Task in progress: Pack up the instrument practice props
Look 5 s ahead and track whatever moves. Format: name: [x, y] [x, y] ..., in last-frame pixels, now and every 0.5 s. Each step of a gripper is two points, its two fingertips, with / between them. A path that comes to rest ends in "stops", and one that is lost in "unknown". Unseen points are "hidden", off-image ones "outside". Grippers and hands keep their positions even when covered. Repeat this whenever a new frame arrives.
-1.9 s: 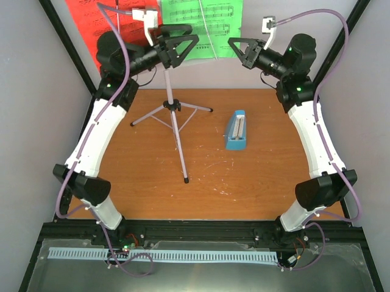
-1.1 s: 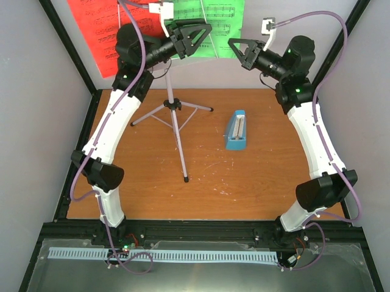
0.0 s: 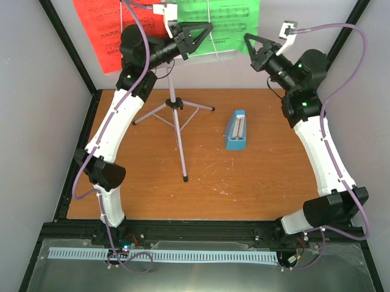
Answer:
green music sheet: [217, 25] [270, 27] [266, 84] [236, 139] [238, 155] [239, 166] [238, 173] [240, 180] stops
red music sheet: [124, 31] [124, 31] [124, 32] [124, 32] [124, 32] [124, 32] [124, 32] [128, 31] [140, 29] [148, 30] [149, 30]
pale pink tripod music stand: [167, 60] [167, 60] [167, 60] [167, 60] [167, 60] [167, 60] [167, 60] [169, 58] [176, 53] [181, 54] [183, 55]
robot's left gripper: [210, 26]/[211, 26] [210, 25]/[211, 27] [210, 45]/[214, 53] [196, 110]/[198, 124] [186, 139]/[193, 146] [174, 144]/[184, 144] [178, 144]/[185, 143] [183, 139]/[187, 139] [199, 131]/[201, 131] [203, 129]/[206, 130] [169, 123]/[180, 123]
robot's right gripper: [246, 36]/[246, 36] [286, 44]/[287, 44] [263, 118]/[263, 118] [252, 162]/[252, 162] [255, 174]/[255, 174] [256, 189]/[256, 190] [256, 188]/[259, 192] [261, 166]/[273, 181] [254, 142]/[267, 153] [229, 132]/[244, 137] [205, 83]/[217, 80]

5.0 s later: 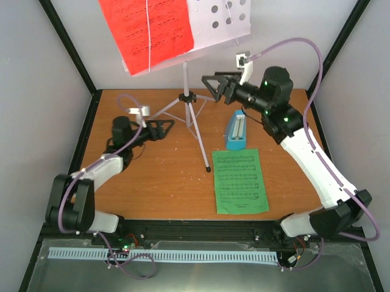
robot's left gripper: [164, 122]/[174, 122] [129, 112]/[141, 112] [124, 109]/[138, 111] [121, 107]/[136, 111] [120, 95]/[135, 107] [117, 60]/[129, 69] [113, 50]/[125, 56] [120, 53]/[127, 56] [123, 54]/[125, 55] stops
robot's right gripper: [203, 79]/[215, 75] [185, 34]/[194, 30] [183, 34]/[193, 31] [181, 37]/[189, 33] [175, 40]/[183, 36] [182, 34]/[194, 30] [175, 38]/[185, 34] [172, 40]/[180, 36] [173, 35]/[182, 30] [181, 23]/[192, 17] [180, 19]/[190, 13]

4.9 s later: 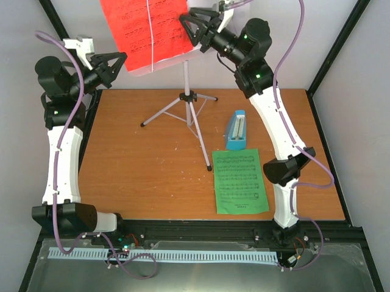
red music sheet: [149, 29] [148, 30] [147, 31] [146, 32] [146, 32] [146, 32] [145, 32] [145, 32] [181, 39] [220, 47] [243, 73]
robot's left gripper: [124, 54]/[125, 55] [125, 54]/[126, 54] [118, 51]/[127, 54] [132, 31]/[141, 39] [143, 31]/[153, 34] [148, 29]/[154, 30] [153, 30]/[156, 31] [155, 31]/[156, 31] [155, 31]/[156, 31] [151, 32]/[160, 36] [146, 64]/[158, 76]
robot's right gripper: [181, 18]/[191, 12] [176, 26]/[183, 21] [177, 26]/[178, 25] [175, 29]/[175, 29] [174, 29]/[175, 29] [174, 30]/[174, 30] [174, 30]/[174, 30] [174, 30]/[174, 30] [194, 26]/[194, 26] [251, 40]/[251, 39] [254, 111]/[254, 111]

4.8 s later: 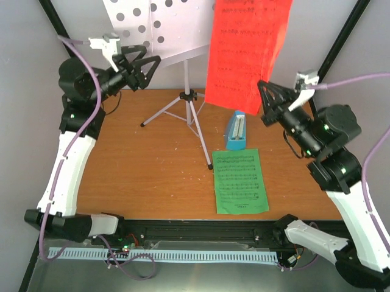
red music sheet: [246, 52] [236, 117] [229, 175] [235, 177] stops
pale pink tripod music stand: [184, 54] [184, 54] [184, 54] [184, 54] [184, 54] [177, 57] [171, 65] [175, 68] stops
robot's left gripper: [145, 49]/[159, 58] [150, 102]/[160, 109] [157, 120]/[165, 121] [186, 126]/[195, 124] [195, 123]/[202, 121] [196, 122]/[198, 122] [187, 137]/[188, 138] [178, 140]/[186, 144] [180, 137]/[184, 138] [183, 135]/[185, 136] [184, 135]/[185, 136]
robot's right gripper: [260, 82]/[260, 82] [235, 164]/[235, 164] [249, 184]/[249, 184] [246, 172]/[267, 181] [248, 153]/[270, 162] [244, 149]/[266, 157] [216, 139]/[236, 140] [190, 120]/[201, 115] [184, 114]/[188, 111] [186, 116]/[188, 115] [187, 116]/[188, 114]

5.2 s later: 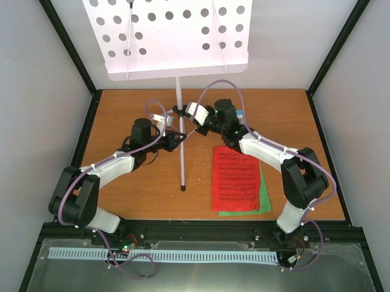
robot's right gripper: [187, 116]/[188, 113] [186, 116]/[200, 98] [194, 108]/[204, 113] [188, 108]/[190, 119] [187, 110]/[188, 117] [187, 111]/[188, 115] [187, 113]/[187, 114] [187, 113]/[189, 114] [189, 116]/[190, 114] [190, 116]/[207, 98] [190, 113]/[198, 119]

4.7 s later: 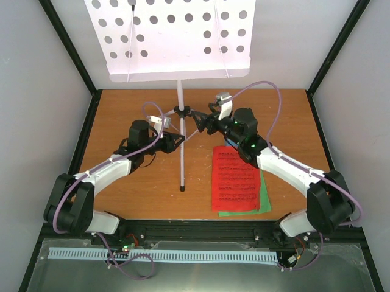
robot's left gripper: [179, 136]/[184, 138] [178, 135]/[185, 137] [178, 135]/[184, 137] [179, 135]/[184, 137] [182, 136]/[184, 136] [182, 136]/[184, 136] [185, 138]/[186, 139] [183, 137]/[185, 138] [175, 132]/[186, 136] [168, 128]/[181, 132] [167, 128]/[181, 132]
robot's right gripper: [192, 112]/[208, 105] [186, 113]/[190, 122] [186, 116]/[187, 117] [189, 113]/[191, 116] [188, 112]/[190, 113] [188, 112]/[189, 112] [192, 116]/[193, 115] [193, 122]/[203, 107] [190, 127]/[208, 120] [186, 113]/[197, 122] [189, 109]/[194, 115]

